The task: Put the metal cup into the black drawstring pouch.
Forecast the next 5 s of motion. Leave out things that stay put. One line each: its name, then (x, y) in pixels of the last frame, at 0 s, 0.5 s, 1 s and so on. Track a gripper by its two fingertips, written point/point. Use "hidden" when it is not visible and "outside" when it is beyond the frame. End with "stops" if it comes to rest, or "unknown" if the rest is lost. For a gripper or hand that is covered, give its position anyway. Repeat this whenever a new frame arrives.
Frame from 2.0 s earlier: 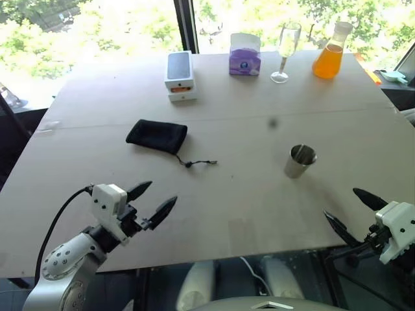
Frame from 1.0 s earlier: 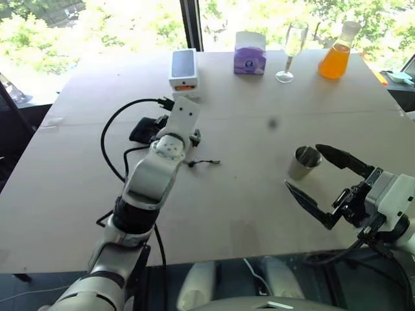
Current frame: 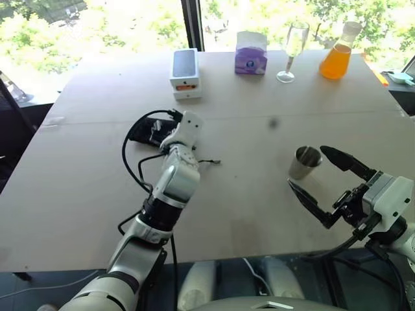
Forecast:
black drawstring pouch: (160, 134) (156, 133) (160, 132) (181, 139) (203, 146) (218, 151) (217, 148) (217, 152) (224, 154) (200, 150) (188, 142)
metal cup: (305, 163) (303, 162) (302, 161) (302, 160) (301, 160) (293, 156) (252, 142) (254, 146) (237, 159) (246, 154) (251, 151)
left gripper: (171, 134)/(189, 141) (174, 135)/(181, 139) (171, 134)/(175, 138) (193, 142)/(197, 145) (216, 149)/(218, 153) (234, 152)/(236, 156) (241, 145)/(243, 149) (241, 142)/(243, 146) (250, 139)/(251, 143) (223, 143)/(224, 146) (209, 139)/(210, 142)
right gripper: (287, 179)/(320, 146) (286, 178)/(318, 146) (292, 177)/(322, 145) (292, 169)/(313, 147) (292, 162)/(304, 149) (286, 152)/(291, 147) (255, 139)/(259, 134) (252, 146)/(257, 142) (236, 162)/(239, 158) (248, 154)/(252, 150) (256, 148)/(260, 144)

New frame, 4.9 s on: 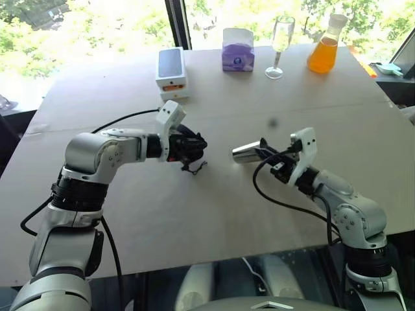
black drawstring pouch: (184, 143) (205, 138) (203, 153) (205, 153) (207, 152) (206, 151) (207, 151) (209, 148) stops
metal cup: (250, 152) (252, 144) (253, 143) (241, 145) (228, 146) (233, 146) (235, 155) (240, 156) (240, 151) (244, 149) (241, 146)
left gripper: (206, 143)/(207, 146) (220, 125)/(221, 128) (218, 146)/(219, 149) (220, 151)/(221, 154) (222, 155)/(224, 159) (221, 154)/(223, 157) (222, 155)/(223, 158) (226, 153)/(228, 156) stops
right gripper: (255, 150)/(259, 145) (261, 142)/(264, 138) (260, 144)/(263, 141) (246, 147)/(249, 144) (232, 150)/(235, 147) (236, 152)/(239, 149) (236, 168)/(239, 165) (239, 174)/(242, 171) (239, 164)/(243, 161) (239, 156)/(243, 153) (241, 154)/(245, 150)

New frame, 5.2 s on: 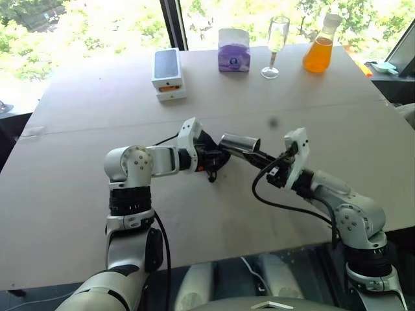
black drawstring pouch: (211, 149) (211, 147) (208, 146) (211, 135) (214, 123) (217, 115) (220, 110) (223, 123) (226, 121) (227, 136) (229, 144)
metal cup: (240, 145) (243, 155) (239, 161) (239, 150) (243, 135) (236, 128) (229, 121) (229, 129) hidden hidden hidden
left gripper: (228, 152)/(229, 155) (227, 154)/(228, 157) (224, 150)/(225, 154) (227, 138)/(228, 142) (232, 126)/(234, 129) (240, 123)/(241, 126) (246, 121)/(247, 124) (244, 119)/(245, 123) (248, 124)/(249, 127) (242, 132)/(243, 135) (241, 134)/(242, 137)
right gripper: (242, 153)/(246, 150) (243, 165)/(247, 161) (239, 176)/(243, 172) (237, 163)/(241, 159) (239, 144)/(242, 140) (234, 138)/(237, 135) (231, 132)/(235, 129) (234, 135)/(239, 132) (232, 134)/(239, 128) (242, 145)/(250, 133) (248, 159)/(260, 147)

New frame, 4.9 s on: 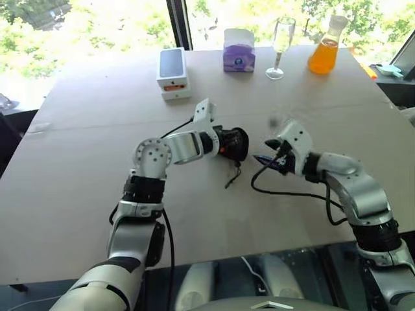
black drawstring pouch: (229, 144) (230, 143) (228, 141) (229, 143) (239, 144) (238, 144) (237, 143) (236, 144) (238, 142) (226, 138) (219, 135)
left gripper: (241, 134)/(242, 137) (243, 133)/(244, 136) (241, 131)/(242, 134) (251, 133)/(255, 145) (270, 132)/(278, 154) (283, 139)/(285, 148) (281, 142)/(282, 146) (268, 143)/(269, 147) (268, 137)/(270, 141) (241, 141)/(245, 151) (202, 144)/(218, 157)
right gripper: (252, 155)/(264, 142) (231, 172)/(243, 167) (238, 167)/(242, 163) (277, 151)/(279, 148) (282, 141)/(285, 138) (283, 141)/(286, 138) (287, 140)/(290, 138) (307, 137)/(310, 134) (334, 133)/(337, 130) (315, 152)/(326, 146) (292, 172)/(320, 156)

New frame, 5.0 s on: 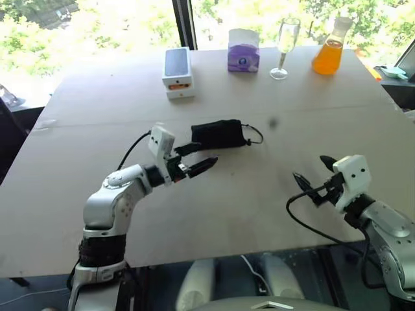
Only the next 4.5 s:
black drawstring pouch: (219, 135) (214, 137) (213, 136) (213, 136) (224, 131) (226, 130) (227, 131) (225, 134) (221, 139) (219, 138)
left gripper: (202, 144)/(218, 157) (202, 143)/(220, 161) (198, 146)/(217, 163) (199, 150)/(216, 170) (229, 126)/(245, 143) (246, 120)/(257, 138) (255, 121)/(257, 128) (249, 125)/(252, 130) (246, 133)/(250, 139) (198, 153)/(213, 170)
right gripper: (292, 172)/(320, 156) (271, 160)/(288, 135) (254, 149)/(263, 126) (252, 139)/(254, 134) (254, 118)/(255, 113) (255, 115)/(257, 110) (254, 115)/(256, 110) (272, 98)/(274, 94) (284, 126)/(286, 122) (284, 173)/(304, 152)

